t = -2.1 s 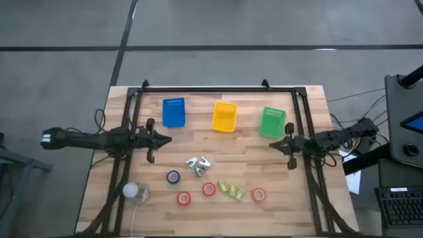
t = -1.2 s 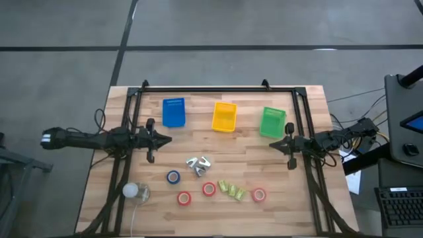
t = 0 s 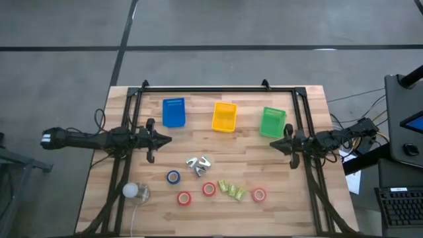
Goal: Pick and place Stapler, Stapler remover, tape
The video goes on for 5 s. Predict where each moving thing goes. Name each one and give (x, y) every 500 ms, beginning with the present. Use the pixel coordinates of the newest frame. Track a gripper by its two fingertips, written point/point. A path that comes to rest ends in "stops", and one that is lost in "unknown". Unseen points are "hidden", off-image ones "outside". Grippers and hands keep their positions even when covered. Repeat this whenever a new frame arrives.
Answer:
robot's right gripper: (270, 144)/(270, 144) (270, 159)/(270, 159) (260, 180)/(258, 173) (258, 196)/(259, 180) (257, 204)/(258, 187) (259, 201)/(260, 185) (258, 197)/(259, 185) (254, 180)/(255, 168) (256, 141)/(263, 131) (268, 120)/(278, 115) (268, 119)/(279, 114)

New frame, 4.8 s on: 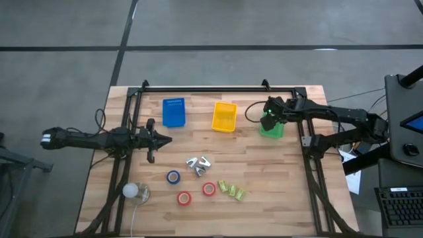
robot's right gripper: (270, 120)/(280, 115) (267, 120)/(277, 115) (267, 123)/(278, 117) (267, 120)/(279, 114) (256, 130)/(266, 120) (250, 164)/(257, 153) (242, 190)/(247, 176) (238, 198)/(244, 184) (238, 202)/(244, 188) (238, 199)/(243, 187) (237, 195)/(240, 185)

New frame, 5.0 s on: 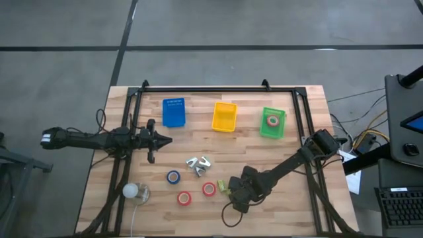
robot's right gripper: (237, 195)/(240, 185) (235, 186)/(238, 176) (227, 153)/(231, 144) (224, 121)/(230, 114) (222, 117)/(229, 112) (220, 118)/(227, 113) (221, 116)/(228, 110) (221, 117)/(229, 109) (221, 127)/(227, 116) (224, 165)/(226, 149) (227, 190)/(229, 174)

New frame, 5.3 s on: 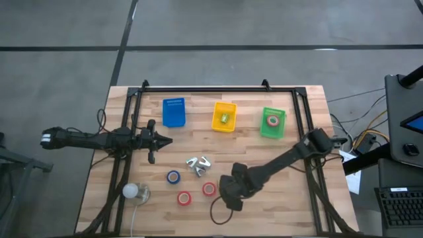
robot's right gripper: (229, 196)/(232, 180) (228, 195)/(231, 180) (227, 195)/(230, 180) (229, 193)/(231, 181) (225, 183)/(227, 173) (219, 148)/(222, 138) (223, 122)/(227, 113) (222, 115)/(227, 109) (222, 117)/(227, 110) stops

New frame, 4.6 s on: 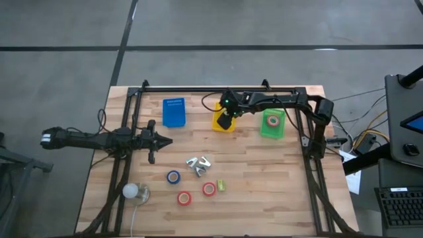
robot's right gripper: (221, 118)/(227, 112) (224, 118)/(229, 112) (223, 118)/(229, 111) (217, 130)/(222, 119) (221, 173)/(219, 159) (220, 188)/(218, 171) (222, 192)/(221, 175) (220, 197)/(218, 180) (220, 195)/(218, 182) (221, 187)/(220, 176) (217, 161)/(217, 150)

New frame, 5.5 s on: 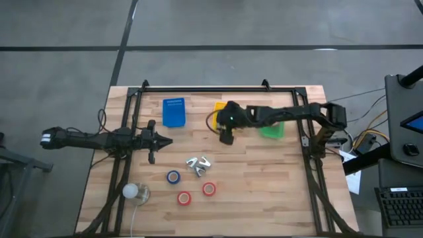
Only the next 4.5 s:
red tape roll: (209, 189) (209, 189) (209, 189) (209, 189) (209, 189) (209, 189) (209, 189) (210, 188) (213, 184) (216, 181)
robot's right gripper: (216, 129)/(219, 119) (218, 126)/(221, 118) (217, 127)/(220, 116) (209, 131)/(213, 118) (207, 157)/(208, 144) (207, 174)/(208, 161) (209, 183)/(210, 171) (206, 189)/(207, 178) (210, 188)/(211, 179) (214, 180)/(214, 178)

